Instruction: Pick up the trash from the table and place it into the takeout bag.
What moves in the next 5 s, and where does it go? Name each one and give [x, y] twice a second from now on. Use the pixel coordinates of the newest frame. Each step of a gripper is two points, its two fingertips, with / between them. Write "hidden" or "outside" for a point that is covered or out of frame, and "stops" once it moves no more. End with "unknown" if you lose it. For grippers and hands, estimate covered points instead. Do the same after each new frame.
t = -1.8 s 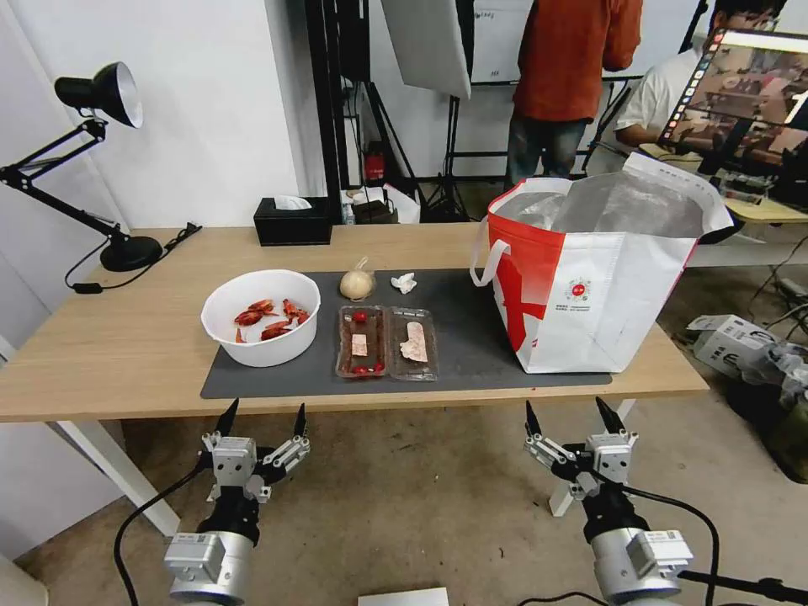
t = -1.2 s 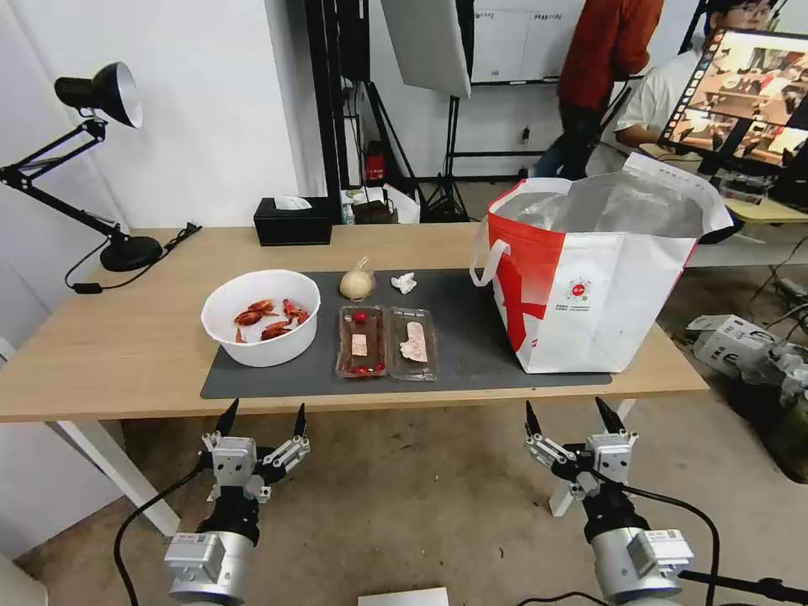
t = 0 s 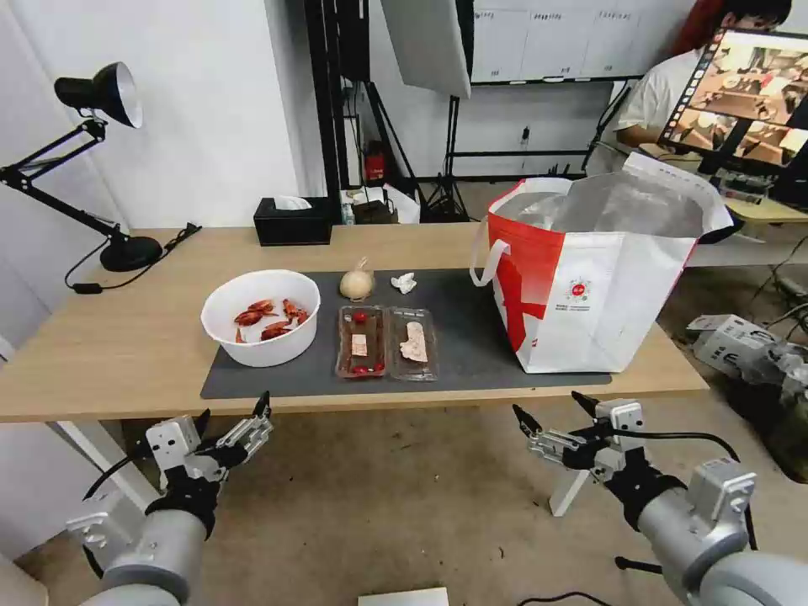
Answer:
robot's left gripper: [205, 414]/[267, 393] [208, 415]/[268, 394] [205, 403]/[265, 382] [207, 394]/[267, 375] [195, 400]/[256, 382] [187, 409]/[249, 391] stops
robot's right gripper: [577, 395]/[517, 407] [566, 389]/[508, 402] [544, 384]/[498, 377] [476, 377]/[456, 340] [430, 376]/[410, 337] [408, 386]/[384, 345] [401, 389]/[380, 347] [398, 385]/[379, 342] [399, 385]/[380, 342] [413, 373]/[395, 331] [427, 333]/[396, 302]

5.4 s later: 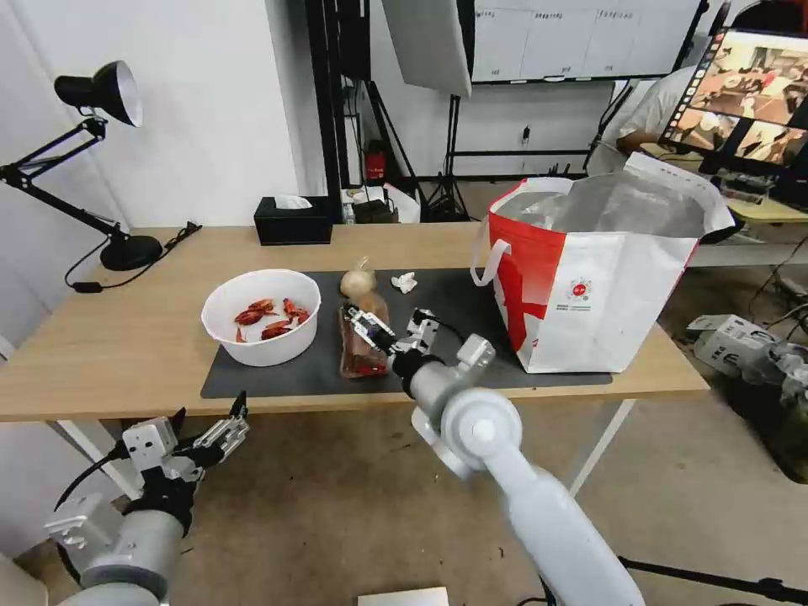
robot's left gripper: [181, 412]/[243, 393] [179, 413]/[243, 394] [180, 403]/[243, 385] [190, 399]/[249, 378] [231, 395]/[279, 373] [265, 386]/[302, 363] [285, 373]/[318, 348] [309, 369]/[339, 342] [325, 369]/[354, 342] [329, 371]/[358, 344] [336, 371]/[366, 345]
robot's right gripper: [385, 329]/[351, 302] [383, 337]/[357, 301] [405, 287]/[375, 291] [360, 274]/[355, 276] [358, 295]/[358, 295] [360, 304]/[360, 304] [361, 301]/[360, 301] [363, 303]/[363, 303] stops

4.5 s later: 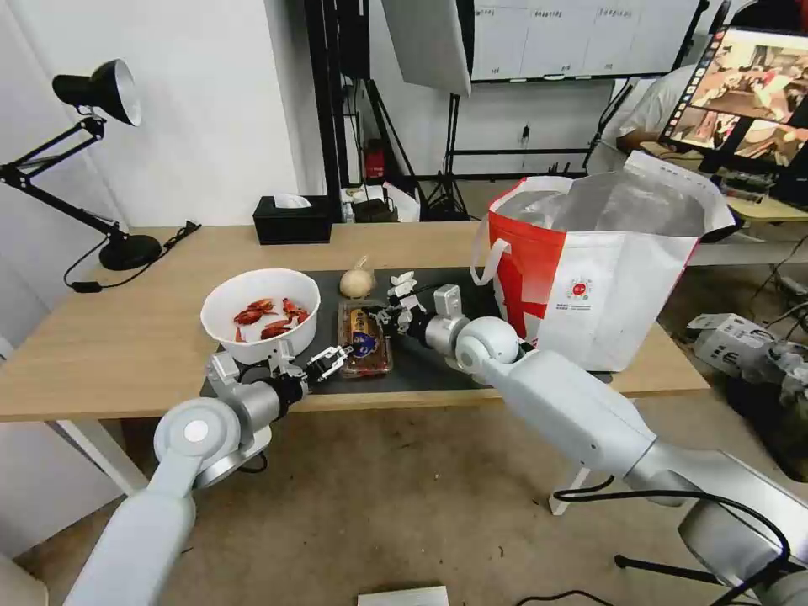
clear plastic clamshell food box: [365, 338] [366, 339] [367, 339] [369, 340] [368, 330] [370, 282] [414, 205] [486, 124] [541, 136] [573, 143] hidden
robot's left gripper: [329, 371]/[358, 344] [336, 371]/[366, 345] [350, 366]/[366, 352] [357, 360]/[357, 360] [355, 352]/[355, 352] [365, 330]/[365, 330] [365, 207]/[365, 207] [475, 164]/[475, 164] [535, 175]/[535, 175] [542, 184]/[550, 186] [523, 176]/[566, 186]
robot's right gripper: [364, 309]/[364, 309] [364, 308]/[364, 309] [365, 310]/[365, 310] [363, 309]/[363, 309] [383, 285]/[382, 286] [468, 303]/[447, 311] [509, 368]/[464, 386] [502, 418]/[454, 435] [499, 429]/[450, 448] [514, 419]/[463, 441] [537, 413]/[481, 435]

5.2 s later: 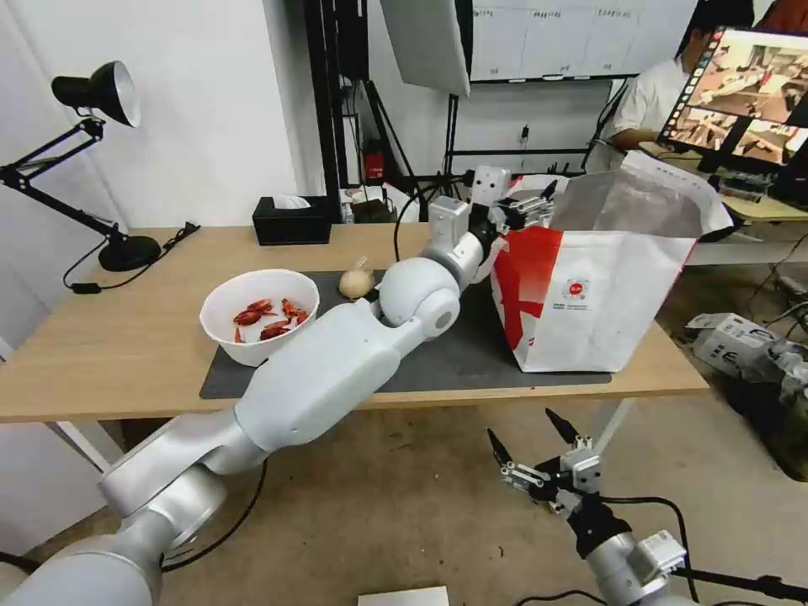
robot's left gripper: [503, 171]/[558, 183] [440, 172]/[500, 182] [328, 242]/[384, 249] [241, 346]/[301, 351] [216, 412]/[280, 415] [222, 410]/[284, 412] [222, 411]/[284, 412] [219, 406]/[283, 407] stops
robot's right gripper: [547, 412]/[490, 432] [551, 411]/[494, 430] [545, 410]/[489, 430] [550, 409]/[494, 430] [574, 401]/[514, 415] [575, 407]/[516, 419] [575, 408]/[516, 420] [531, 362]/[474, 381] [498, 334]/[448, 354] [466, 305]/[421, 319] [443, 282]/[397, 292]

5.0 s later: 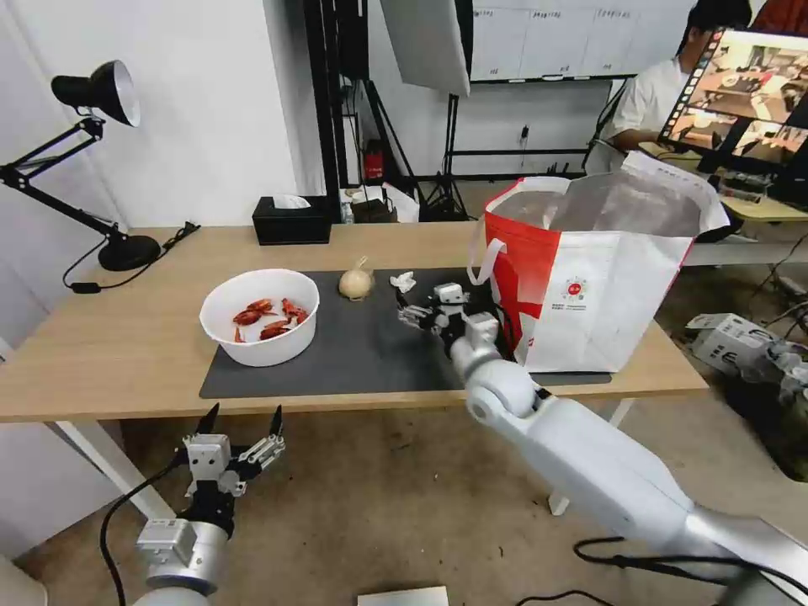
crumpled white tissue: [403, 283] [403, 283] [403, 283] hidden hidden hidden hidden [443, 223] [520, 179] hidden hidden
robot's right gripper: [443, 282]/[397, 292] [433, 275]/[390, 283] [429, 269]/[388, 277] [425, 272]/[386, 278] [420, 276]/[389, 281] [407, 282]/[399, 283] [411, 272]/[410, 272] [427, 221]/[426, 222] [527, 163]/[527, 163] [567, 172]/[547, 173] [590, 174]/[538, 175]

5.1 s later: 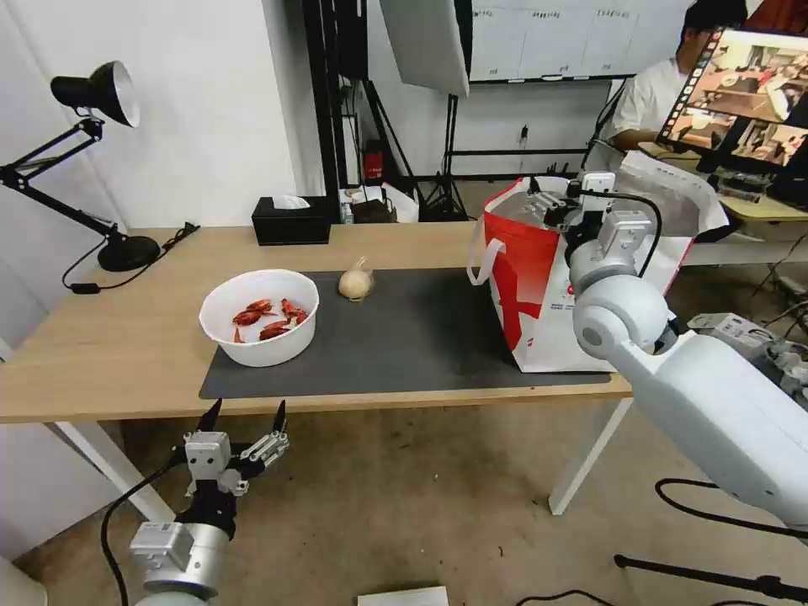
robot's left gripper: [218, 403]/[284, 403] [217, 402]/[284, 402] [219, 402]/[286, 401] [221, 409]/[288, 409] [223, 411]/[289, 411] [222, 412]/[288, 412] [220, 411]/[287, 411] [216, 411]/[283, 410] [214, 413]/[281, 412] [209, 417]/[278, 416] [208, 418]/[277, 416]
robot's right gripper: [589, 175]/[531, 176] [522, 214]/[468, 220] [558, 319]/[503, 330] [550, 397]/[496, 410] [551, 402]/[498, 414] [544, 399]/[492, 411] [510, 354]/[462, 366] [451, 304]/[407, 314] [406, 272]/[363, 281] [387, 260]/[346, 269] [372, 258]/[333, 269]

